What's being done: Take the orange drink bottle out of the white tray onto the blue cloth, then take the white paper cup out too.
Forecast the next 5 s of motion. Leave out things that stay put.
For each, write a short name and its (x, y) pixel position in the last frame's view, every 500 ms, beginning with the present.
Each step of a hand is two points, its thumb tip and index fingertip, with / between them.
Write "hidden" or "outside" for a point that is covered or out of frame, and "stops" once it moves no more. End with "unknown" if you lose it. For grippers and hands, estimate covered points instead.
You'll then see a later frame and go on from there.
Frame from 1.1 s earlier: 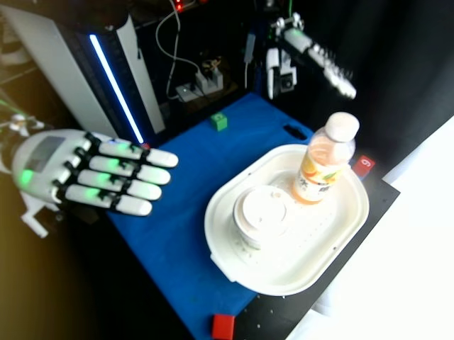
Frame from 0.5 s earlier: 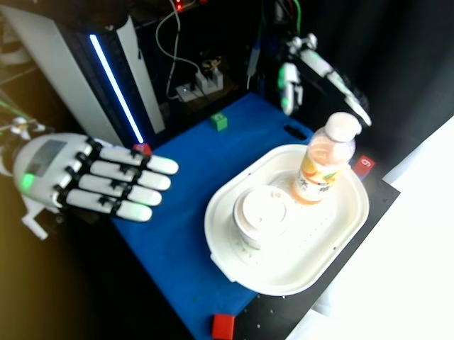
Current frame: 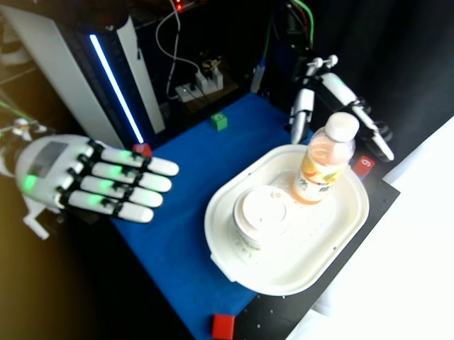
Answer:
orange drink bottle: (324, 160) (299, 131) (274, 101) (252, 81) (248, 98) (244, 115) stops
white paper cup: (261, 216) (261, 216) (261, 216) (261, 216) (261, 216) (261, 216) (261, 216) (261, 216) (261, 216) (251, 196) (228, 163)
left robot hand: (133, 154)/(177, 169) (133, 155)/(177, 171) (133, 156)/(177, 172) (133, 157)/(177, 174) (133, 159)/(176, 177) (133, 161)/(175, 181) (197, 168)/(245, 181) (261, 174)/(316, 182) (270, 186)/(313, 202) (254, 166)/(293, 175) (219, 128)/(258, 126)
right robot hand: (295, 142)/(392, 157) (276, 118)/(347, 133) (257, 94)/(303, 108) (239, 75)/(269, 90) (228, 79)/(271, 95) (218, 83)/(274, 101) (239, 84)/(307, 97) (260, 86)/(340, 93) (259, 84)/(339, 91) (261, 84)/(341, 89) (264, 84)/(343, 87)

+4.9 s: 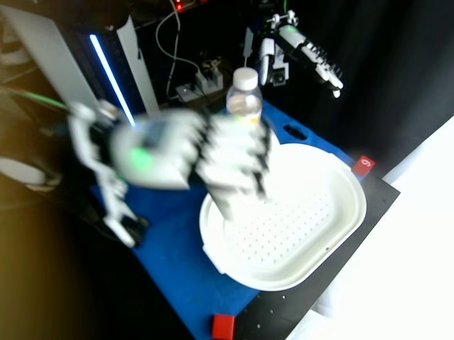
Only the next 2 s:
white paper cup: (240, 172) (182, 128) (177, 161) stops
left robot hand: (231, 135)/(270, 133) (172, 101)/(211, 99) (172, 138)/(211, 152) (156, 123)/(197, 125) (139, 108)/(183, 99)

